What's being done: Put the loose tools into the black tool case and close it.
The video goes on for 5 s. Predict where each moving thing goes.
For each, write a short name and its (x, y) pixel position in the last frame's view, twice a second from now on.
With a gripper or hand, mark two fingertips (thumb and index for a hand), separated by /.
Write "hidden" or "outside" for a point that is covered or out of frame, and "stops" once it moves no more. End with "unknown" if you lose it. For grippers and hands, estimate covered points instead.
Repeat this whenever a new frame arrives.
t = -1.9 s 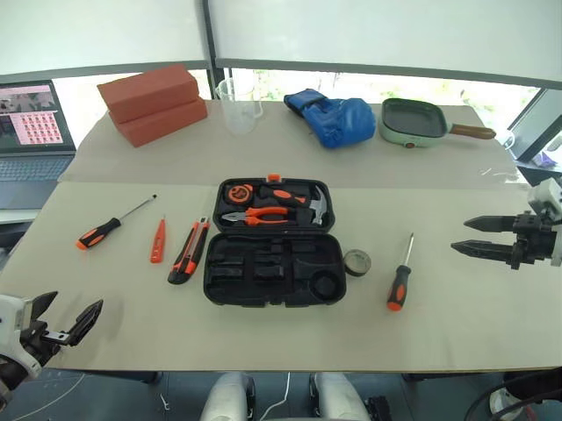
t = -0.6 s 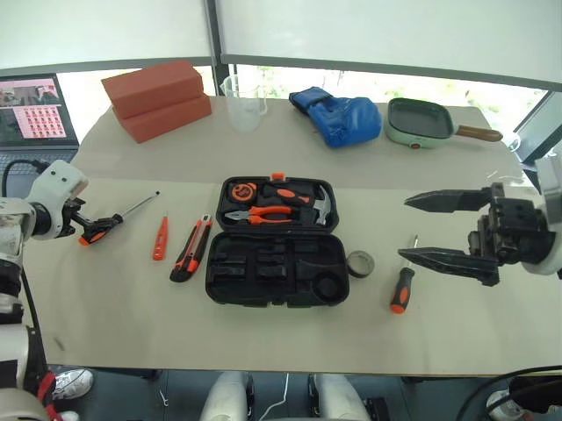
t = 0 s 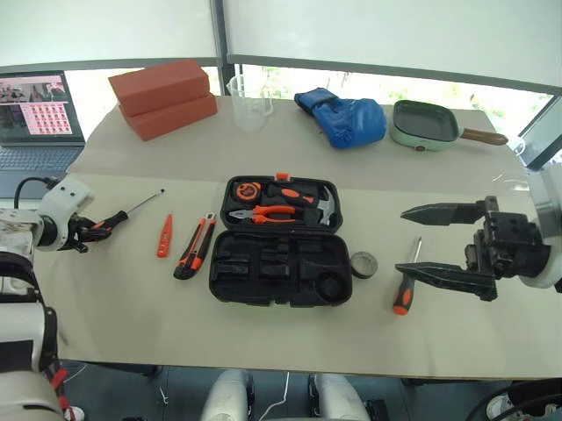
flathead screwdriver with black and orange handle: (119, 218) (157, 170) (218, 179) (247, 210) (275, 239) stops
left gripper: (104, 225)/(112, 232) (138, 181)/(144, 191) (194, 185)/(197, 198) (226, 210)/(225, 223) (256, 233)/(251, 246) (265, 238)/(260, 246) (274, 239)/(270, 244) (276, 239)/(272, 244) (279, 227)/(275, 232) (283, 235)/(279, 241) (280, 231)/(275, 236)
right gripper: (400, 216)/(394, 266) (402, 228)/(394, 278) (403, 228)/(393, 276) (402, 226)/(390, 273) (402, 226)/(387, 270) (401, 230)/(387, 274) (402, 234)/(387, 278) (403, 234)/(388, 278) (405, 236)/(388, 280) (406, 235)/(389, 277) (413, 232)/(392, 271)

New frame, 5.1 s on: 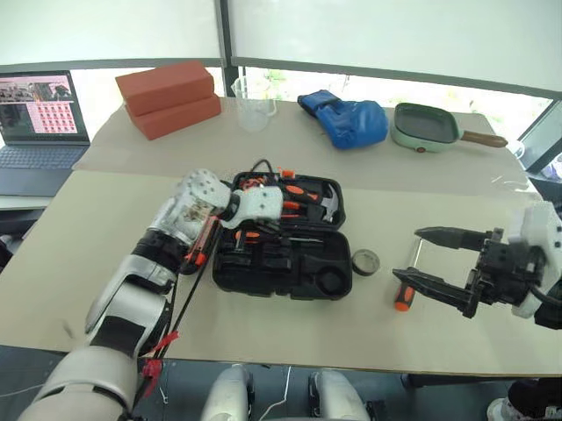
Phillips screwdriver with black and orange handle: (409, 278) (411, 278) (408, 277) (393, 272) (356, 262) (318, 252) (301, 249) (297, 251) stops
orange and black utility knife: (199, 244) (201, 244) (197, 245) (196, 246) (196, 246) (196, 246) (195, 246) (192, 246) (192, 246) (189, 248) (193, 246)
left gripper: (279, 230)/(275, 235) (292, 219)/(287, 258) (297, 226)/(290, 267) (285, 229)/(281, 272) (255, 233)/(259, 275) (225, 238)/(236, 278) (216, 234)/(230, 275) (221, 230)/(236, 270) (225, 226)/(240, 267) (226, 226)/(241, 266) (179, 239)/(204, 267)
right gripper: (414, 232)/(393, 270) (479, 303)/(439, 311) (440, 291)/(403, 294) (408, 280)/(377, 281) (367, 263)/(349, 270) (326, 246)/(320, 259) (307, 234)/(306, 254) (304, 219)/(301, 253) (295, 236)/(294, 241) (286, 245)/(286, 250) (306, 217)/(307, 234)

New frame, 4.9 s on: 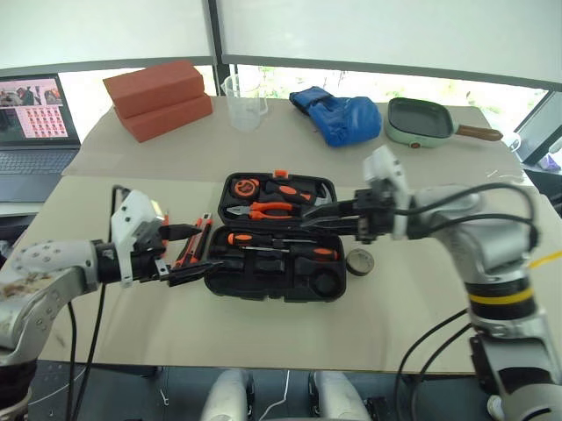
orange voltage tester pen: (163, 235) (168, 233) (164, 234) (160, 232) (157, 225) (226, 225) (249, 249) (251, 255) stops
left gripper: (202, 230)/(223, 262) (89, 275)/(128, 287) (142, 243)/(161, 250) (161, 229)/(173, 233) (156, 222)/(165, 227) (218, 220)/(215, 232) (244, 243)/(240, 254) (250, 248)/(246, 259) (249, 248)/(245, 260) (244, 228)/(240, 251) (259, 233)/(255, 243)
right gripper: (301, 216)/(300, 225) (323, 220)/(335, 269) (316, 231)/(319, 283) (315, 237)/(312, 292) (317, 239)/(313, 293) (331, 243)/(325, 296) (337, 248)/(327, 299) (337, 248)/(326, 297) (334, 243)/(322, 292) stops

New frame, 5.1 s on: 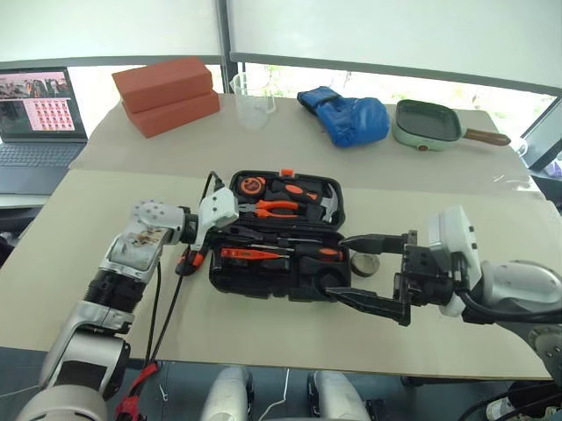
orange and black utility knife: (197, 244) (198, 244) (198, 244) (194, 245) (190, 247) (194, 245) (199, 244) (213, 245) (237, 247) (256, 262) (269, 280)
left gripper: (263, 236)/(259, 241) (264, 246)/(261, 252) (264, 249)/(260, 255) (237, 246)/(239, 255) (146, 229)/(172, 249) (167, 228)/(192, 244) (195, 233)/(212, 243) (215, 236)/(225, 247) (239, 239)/(239, 253) (259, 253)/(254, 269) (265, 274)/(270, 290)
right gripper: (338, 242)/(325, 289) (335, 245)/(325, 291) (335, 245)/(324, 291) (332, 246)/(323, 291) (319, 251)/(314, 296) (316, 258)/(313, 304) (320, 261)/(311, 309) (324, 263)/(315, 310) (328, 267)/(319, 313) stops

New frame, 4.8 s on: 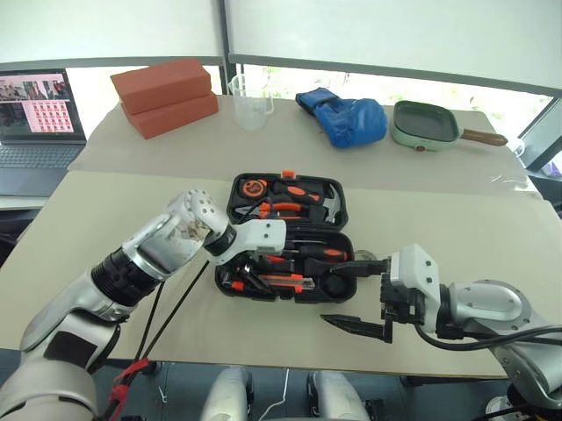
left gripper: (266, 275)/(270, 292) (264, 272)/(269, 287) (266, 262)/(274, 297) (249, 262)/(246, 268) (243, 265)/(240, 270) (235, 267)/(231, 272) (226, 269)/(223, 274) (246, 262)/(243, 269) (277, 250)/(274, 258) (295, 242)/(295, 258) (296, 233)/(289, 280)
right gripper: (329, 269)/(320, 316) (328, 268)/(318, 314) (329, 271)/(319, 317) (337, 272)/(328, 316) (337, 269)/(328, 313) (337, 269)/(327, 313) (336, 268)/(327, 312) (355, 271)/(343, 312) (387, 275)/(369, 310) (439, 286)/(415, 316) (420, 253)/(409, 291)

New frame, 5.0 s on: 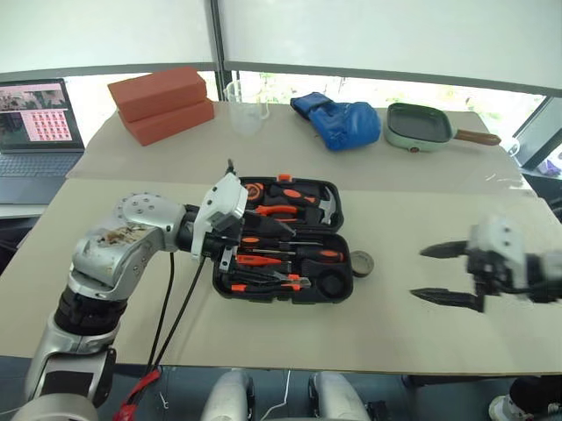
flathead screwdriver with black and orange handle: (274, 242) (278, 242) (279, 242) (280, 243) (280, 243) (279, 243) (278, 245) (276, 261) (275, 275) stops
Phillips screwdriver with black and orange handle: (301, 253) (306, 254) (307, 255) (308, 256) (307, 256) (307, 256) (306, 258) (305, 274) (305, 288) stops
orange voltage tester pen: (256, 260) (260, 260) (261, 260) (262, 260) (262, 261) (261, 261) (259, 264) (256, 282) (255, 297) stops
orange and black utility knife: (266, 282) (270, 282) (271, 283) (272, 284) (272, 284) (271, 284) (270, 286) (268, 306) (268, 323) stops
roll of black tape: (360, 264) (364, 265) (356, 272) (347, 280) (339, 286) (338, 286) (337, 289) (339, 307) (341, 321) stops
black tool case: (284, 240) (288, 241) (289, 242) (290, 242) (290, 242) (289, 242) (288, 244) (286, 260) (285, 274) stops
left gripper: (296, 233)/(289, 280) (288, 232)/(285, 280) (289, 235)/(285, 282) (290, 237)/(284, 284) (292, 236)/(286, 282) (245, 240)/(242, 259) (219, 246)/(217, 250) (217, 264)/(215, 270) (213, 261)/(216, 268) (228, 229)/(228, 235) (230, 217)/(229, 222)
right gripper: (420, 253)/(409, 291) (360, 263)/(358, 284) (350, 268)/(351, 294) (341, 274)/(344, 304) (331, 277)/(337, 320) (348, 256)/(351, 275) (356, 248)/(357, 252) (356, 268)/(357, 275) (361, 269)/(358, 279) (348, 231)/(347, 238) (341, 215)/(342, 221)
human hand: outside outside outside outside outside outside outside outside (4, 176)/(9, 163) outside (3, 188)/(11, 183)

